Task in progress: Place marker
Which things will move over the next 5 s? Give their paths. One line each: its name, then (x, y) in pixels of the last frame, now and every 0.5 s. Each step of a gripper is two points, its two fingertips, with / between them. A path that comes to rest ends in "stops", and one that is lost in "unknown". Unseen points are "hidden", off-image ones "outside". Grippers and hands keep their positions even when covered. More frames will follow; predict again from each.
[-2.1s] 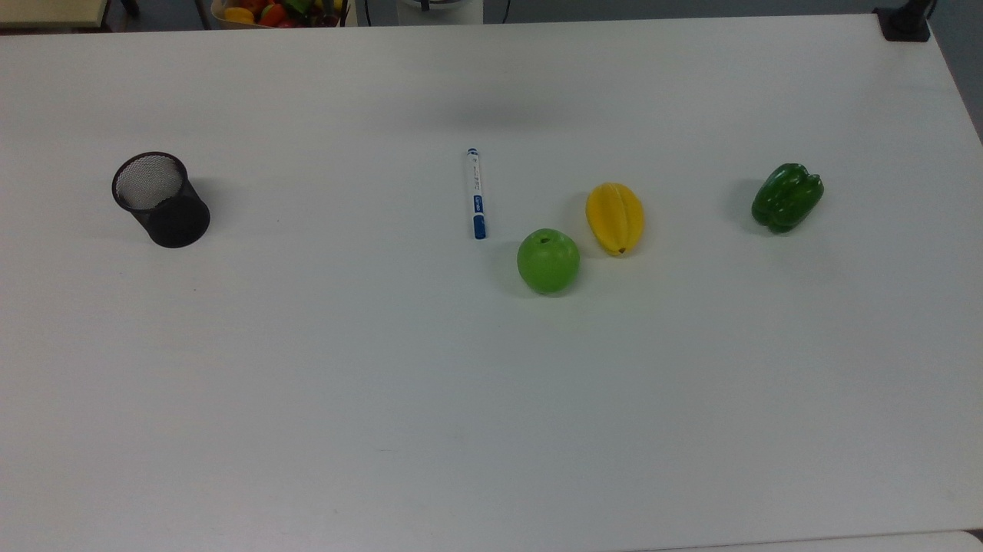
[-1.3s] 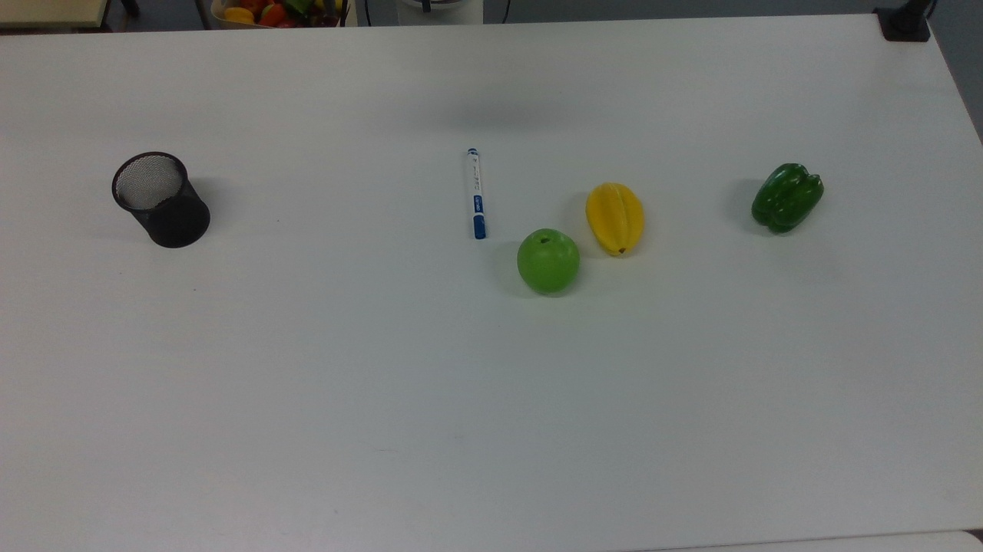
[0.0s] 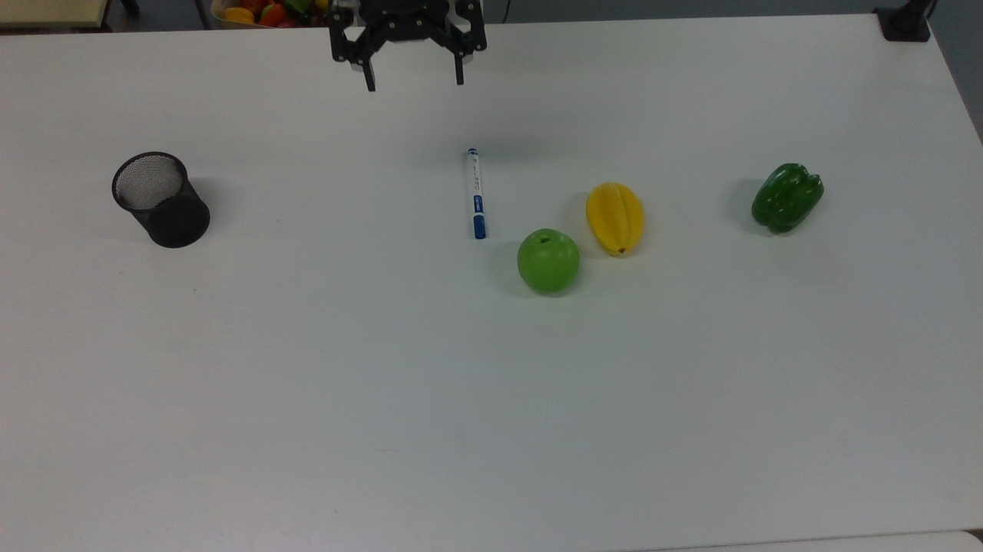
blue and white marker: (476, 193) (476, 193) (476, 193) (476, 193) (477, 193) (478, 193) (469, 182) (442, 120) (410, 38) (357, 3) (250, 11)
black two-finger gripper: (372, 89)/(461, 83) (404, 143)/(485, 137) (424, 184)/(497, 178) (435, 210)/(498, 204) (458, 216)/(502, 211) (474, 218)/(489, 216) (464, 207)/(480, 205) (436, 148)/(455, 147) (404, 65)/(426, 63) (346, 20)/(368, 19) (233, 23)/(254, 28)

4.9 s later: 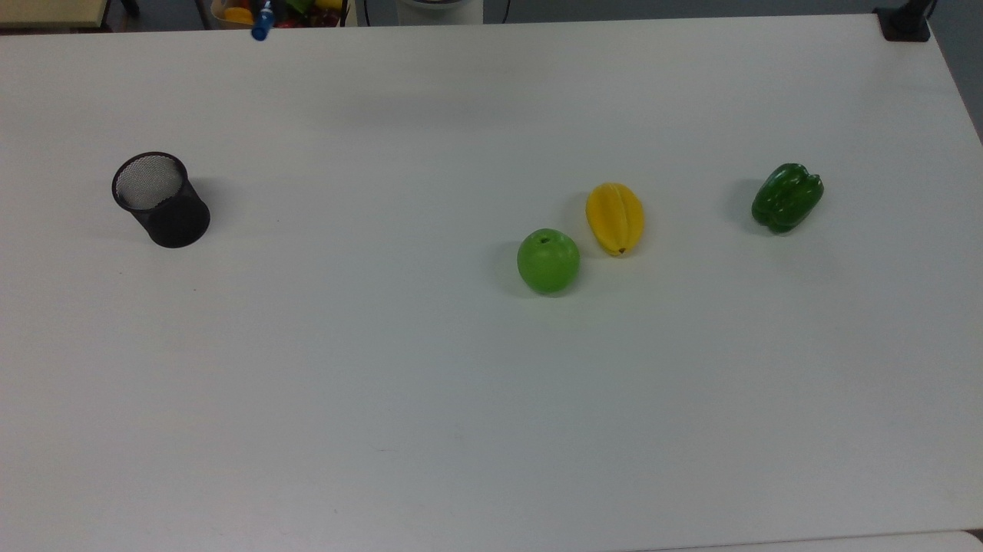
blue and white marker: (272, 5) (165, 40) (96, 96) (82, 149) (104, 178) (128, 192) (132, 192) (151, 198) stops
black two-finger gripper: (256, 17)/(278, 21) (145, 49)/(165, 56) (75, 105)/(92, 113) (59, 156)/(76, 164) (83, 186)/(98, 192) (106, 201)/(121, 207) (107, 199)/(127, 209) (83, 179)/(158, 208) (92, 165)/(169, 189) (109, 97)/(191, 112) outside

